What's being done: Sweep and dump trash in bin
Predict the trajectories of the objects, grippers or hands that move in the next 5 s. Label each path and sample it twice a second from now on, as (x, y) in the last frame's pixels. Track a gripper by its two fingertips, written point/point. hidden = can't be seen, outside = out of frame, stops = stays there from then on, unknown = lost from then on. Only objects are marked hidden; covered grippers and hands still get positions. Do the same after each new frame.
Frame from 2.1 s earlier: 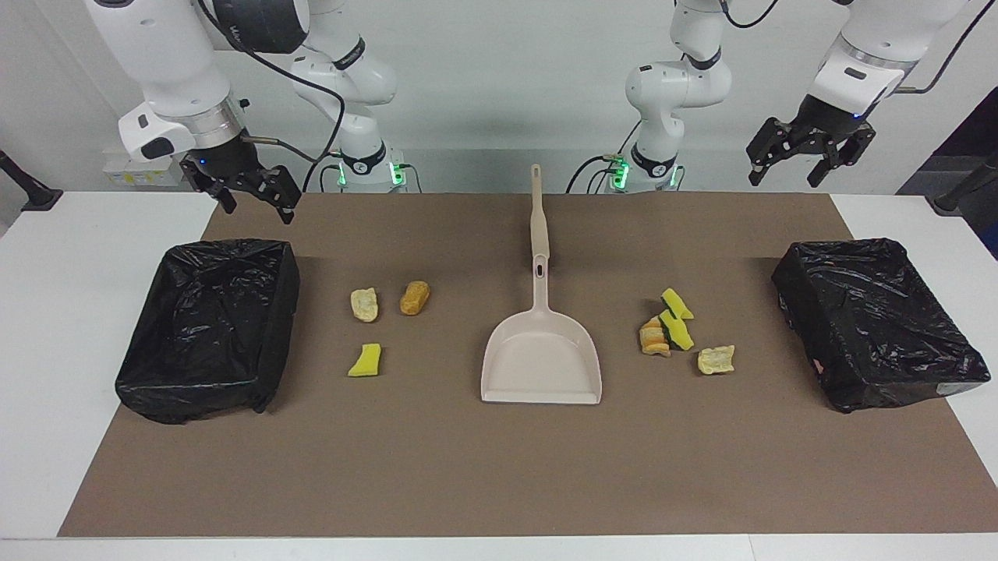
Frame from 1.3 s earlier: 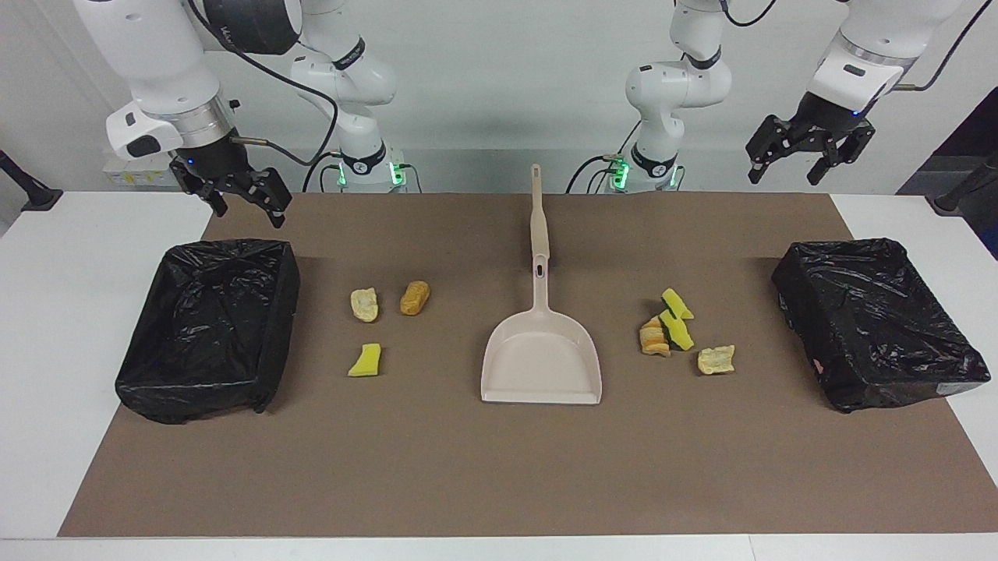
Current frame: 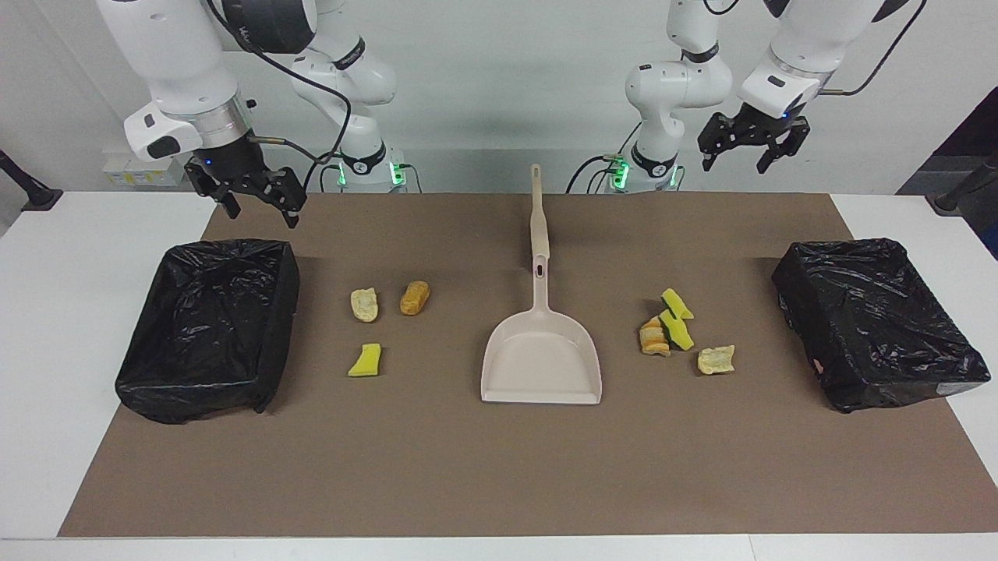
beige hand brush: (538, 220) (538, 220) (538, 220) (538, 220) hidden hidden hidden hidden hidden (541, 220) (558, 210)
robot's left gripper: (710, 169)/(761, 170) (666, 162)/(713, 167) (592, 183)/(636, 186) (542, 190)/(580, 190) (522, 187)/(558, 187) (518, 185)/(553, 185) (518, 188)/(553, 188) (523, 193)/(546, 194) (529, 194)/(539, 195) (532, 191)/(542, 191) (552, 174)/(562, 174)
robot's right gripper: (238, 215)/(292, 224) (247, 218)/(302, 226) (340, 249)/(395, 253) (459, 277)/(509, 280) (505, 274)/(553, 272) (533, 288)/(576, 286) (517, 289)/(557, 288) (526, 289)/(540, 288) (527, 288)/(541, 287) (507, 287)/(520, 282) (495, 296)/(505, 287)

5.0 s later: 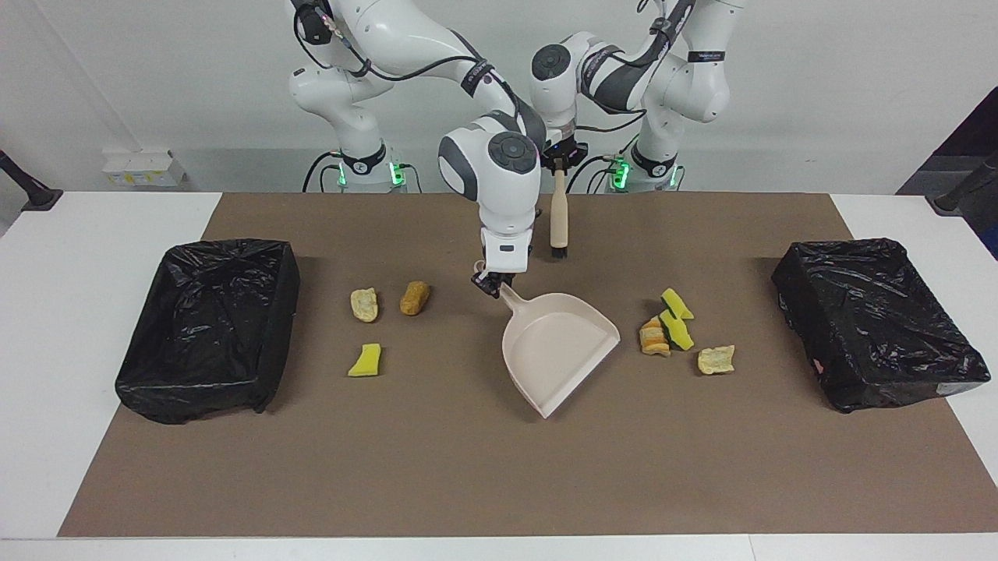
beige dustpan: (552, 343) (554, 342) (555, 341) (553, 341) (550, 340) (550, 329) (547, 319) (545, 320) stops
beige hand brush: (558, 210) (609, 213) (680, 240) (737, 281) (755, 308) (722, 314) (686, 314) (636, 307) (611, 301) (630, 291) (662, 311)
golden crusty bread piece: (653, 337) (653, 337) (653, 337) (653, 337) (653, 337) (653, 337) (643, 334) (597, 323) (565, 315) stops
yellow and green sponge piece: (677, 304) (677, 304) (677, 304) (677, 304) (677, 304) (674, 303) (655, 296) (608, 289) (591, 285) (603, 283) (631, 306)
yellow and green sponge piece: (677, 330) (677, 330) (677, 330) (677, 330) (677, 330) (676, 330) (664, 327) (616, 317) (591, 314) (593, 334) (593, 334)
pale bread chunk: (716, 360) (716, 360) (716, 360) (716, 360) (715, 360) (709, 359) (675, 358) (616, 353) (586, 357) stops
robot's left gripper: (552, 174)/(562, 174) (592, 164)/(603, 164) (664, 188)/(675, 187) (721, 238)/(732, 236) (728, 271)/(738, 269) (695, 273)/(705, 272) (669, 273)/(680, 272) (618, 263)/(629, 264) (588, 255)/(598, 256) (616, 236)/(627, 237) (655, 254)/(665, 253)
robot's right gripper: (495, 296)/(505, 287) (495, 296)/(505, 287) (495, 298)/(505, 289) (490, 301)/(499, 292) (488, 305)/(496, 295) (486, 308)/(490, 296) (484, 309)/(486, 297) (483, 310)/(485, 298) stops

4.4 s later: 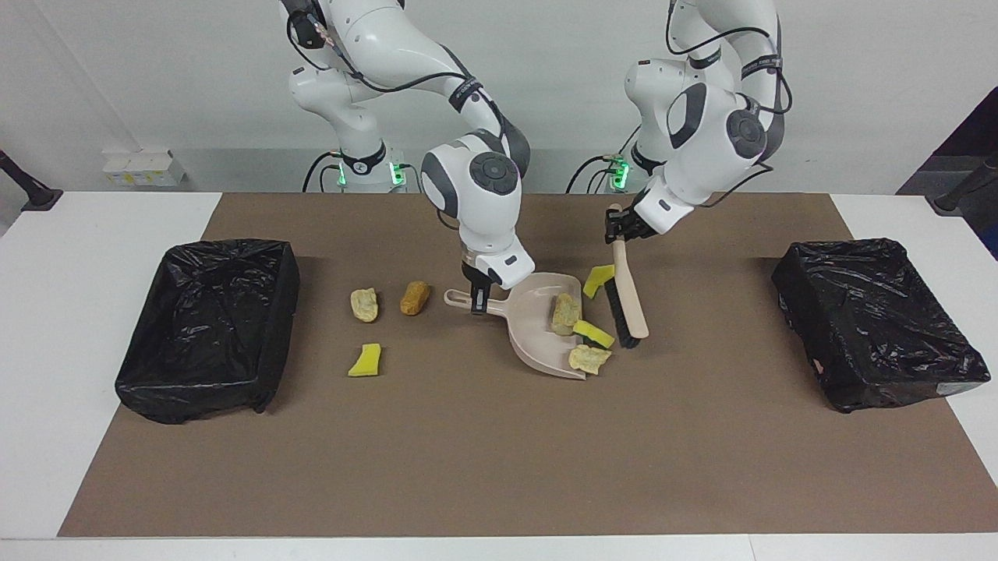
beige hand brush: (625, 288) (657, 308) (688, 328) (638, 307) (627, 309) (628, 330) (638, 344) (659, 328) (663, 321) (626, 321) (594, 310)
golden crusty bread piece: (564, 313) (564, 312) (563, 312) (563, 312) (563, 312) (563, 313) (563, 310) (563, 310) (563, 310) (558, 309) (542, 305)
yellow and green sponge piece: (599, 279) (626, 302) (654, 325) (608, 296) (596, 302) (596, 318) (605, 326) (612, 326) (613, 327) (601, 322) (571, 310)
yellow and green sponge piece: (593, 333) (593, 334) (593, 335) (593, 335) (592, 335) (591, 335) (597, 335) (600, 337) (600, 337) (590, 335) (565, 331)
pale bread chunk: (588, 358) (588, 357) (588, 355) (588, 355) (588, 355) (588, 355) (591, 357) (593, 357) (593, 357) (585, 356) (564, 354)
robot's left gripper: (609, 241)/(619, 242) (650, 247)/(660, 247) (658, 287)/(667, 286) (616, 265)/(625, 265) (601, 269)/(610, 268) (593, 293)/(602, 292) (595, 308)/(602, 306) (637, 280)/(648, 279) (657, 278)/(669, 279) (619, 277)/(630, 278) (581, 263)/(592, 265)

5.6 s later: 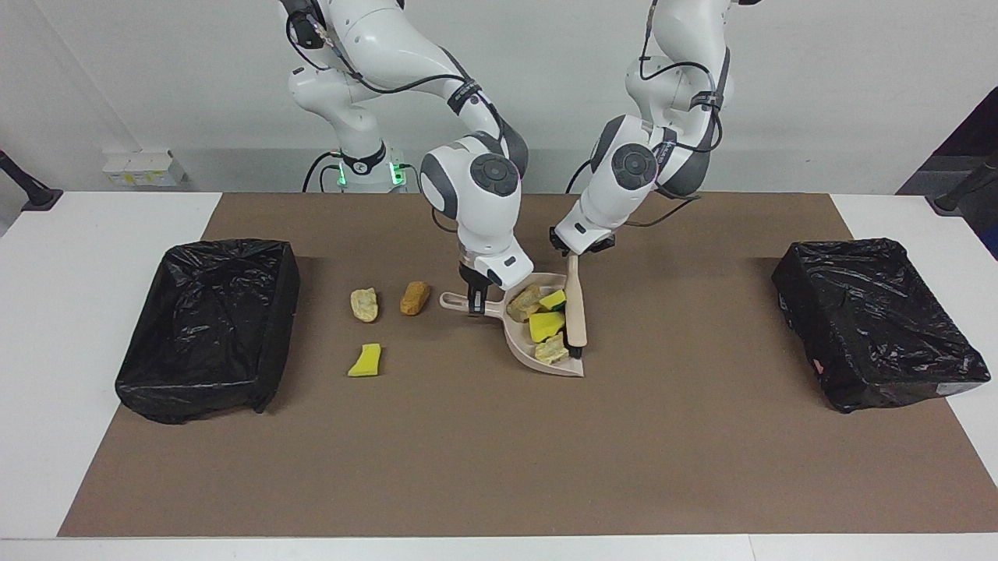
beige dustpan: (535, 321) (535, 324) (536, 329) (532, 333) (474, 320) (350, 300) (218, 284) (169, 287) (178, 305) (164, 297) (136, 273)
beige hand brush: (574, 299) (589, 292) (620, 275) (634, 262) (636, 262) (610, 249) (584, 251) (579, 254) stops
golden crusty bread piece: (526, 302) (526, 307) (527, 312) (523, 316) (471, 300) (350, 278) (223, 263) (177, 267) (203, 288) (231, 293) (242, 284)
yellow and green sponge piece: (552, 301) (557, 302) (566, 301) (563, 308) (516, 289) (396, 270) (270, 256) (225, 266) (246, 292) (258, 298) (254, 302)
yellow and green sponge piece: (546, 326) (547, 330) (549, 333) (544, 338) (493, 323) (366, 303) (234, 285) (189, 290) (215, 317) (232, 323) (226, 321)
pale bread chunk: (550, 349) (551, 354) (552, 358) (548, 363) (494, 351) (367, 331) (234, 311) (186, 315) (212, 342) (231, 350) (232, 347)
robot's left gripper: (565, 255)/(575, 255) (571, 252)/(582, 253) (604, 229)/(616, 229) (619, 213)/(631, 213) (621, 213)/(633, 213) (594, 204)/(605, 203) (568, 213)/(578, 212) (565, 219)/(575, 218) (556, 218)/(583, 215) (568, 235)/(603, 229) (621, 261)/(658, 254)
robot's right gripper: (474, 316)/(474, 303) (473, 323)/(474, 311) (473, 326)/(474, 314) (469, 327)/(470, 315) (403, 312)/(406, 299) (273, 295)/(279, 281) (126, 272)/(136, 259) (63, 262)/(73, 250) (91, 281)/(100, 268) (82, 263)/(91, 249) (47, 225)/(58, 211)

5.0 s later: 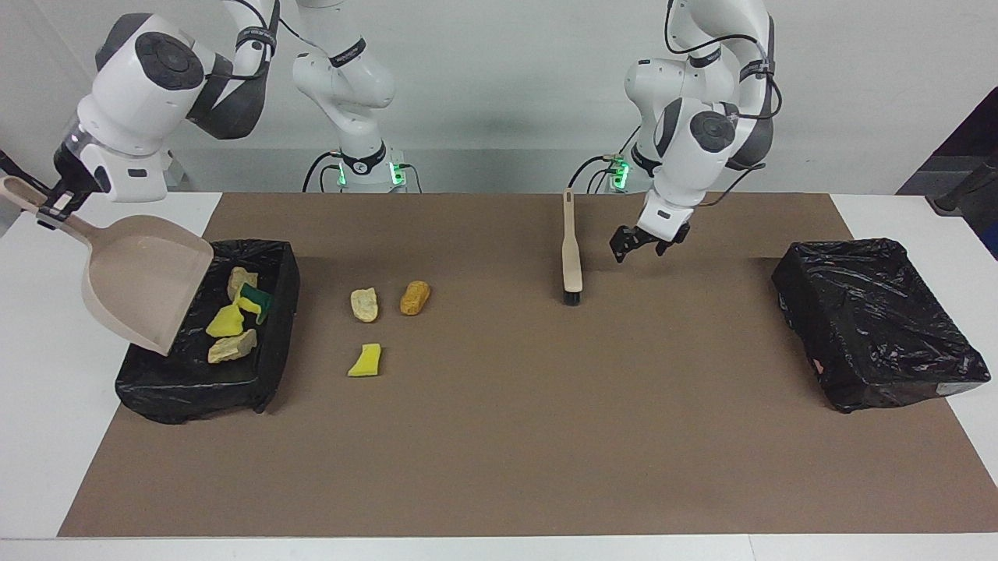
beige dustpan: (136, 273) (234, 305) (370, 343) (475, 397) (550, 405) (581, 400) stops
robot's left gripper: (621, 261)/(658, 254) (699, 250)/(741, 246) (737, 245)/(785, 241) (744, 243)/(794, 239) (761, 195)/(814, 190) (761, 193)/(813, 188) (761, 193)/(813, 188) (761, 193)/(813, 189) (761, 198)/(813, 194) (756, 211)/(808, 207) (752, 210)/(805, 207)
robot's right gripper: (47, 225)/(58, 211) (137, 249)/(150, 238) (308, 275)/(324, 269) (439, 318)/(456, 315) (530, 330)/(545, 329) (553, 331)/(568, 329) (557, 327)/(572, 325) (539, 333)/(568, 332) (541, 285)/(583, 286) (551, 226)/(593, 227) (550, 221)/(588, 222)

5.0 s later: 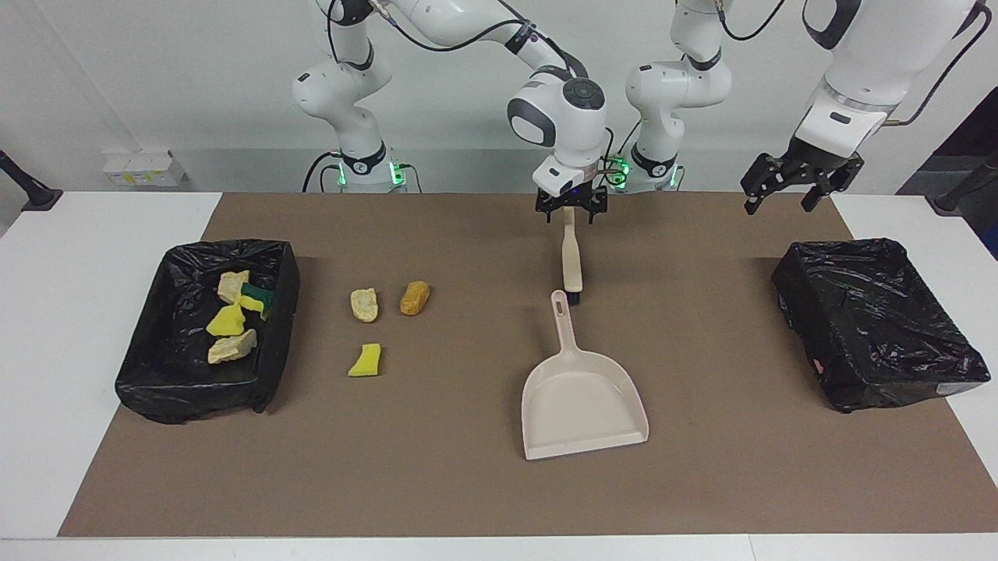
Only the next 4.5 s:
beige hand brush: (571, 252) (571, 252) (571, 253) (572, 254) (562, 255) (513, 248) (437, 238) (370, 237) (358, 267) (384, 305)
pale oval bread piece: (363, 304) (363, 304) (363, 304) (363, 304) (363, 304) (363, 304) (363, 304) (363, 304) (363, 304) (395, 335)
robot's left gripper: (752, 210)/(805, 207) (752, 211)/(805, 207) (750, 211)/(803, 208) (750, 211)/(803, 208) (742, 213)/(795, 211) (675, 248)/(725, 245) (618, 287)/(665, 283) (556, 329)/(600, 325) (530, 321)/(572, 319) (536, 322)/(567, 320)
robot's right gripper: (550, 221)/(588, 222) (546, 212)/(581, 212) (548, 210)/(581, 209) (556, 213)/(573, 212) (564, 220)/(575, 220) (519, 206)/(529, 207) (449, 195)/(459, 199) (401, 193)/(409, 200) (391, 224)/(399, 230) (416, 265)/(424, 271)

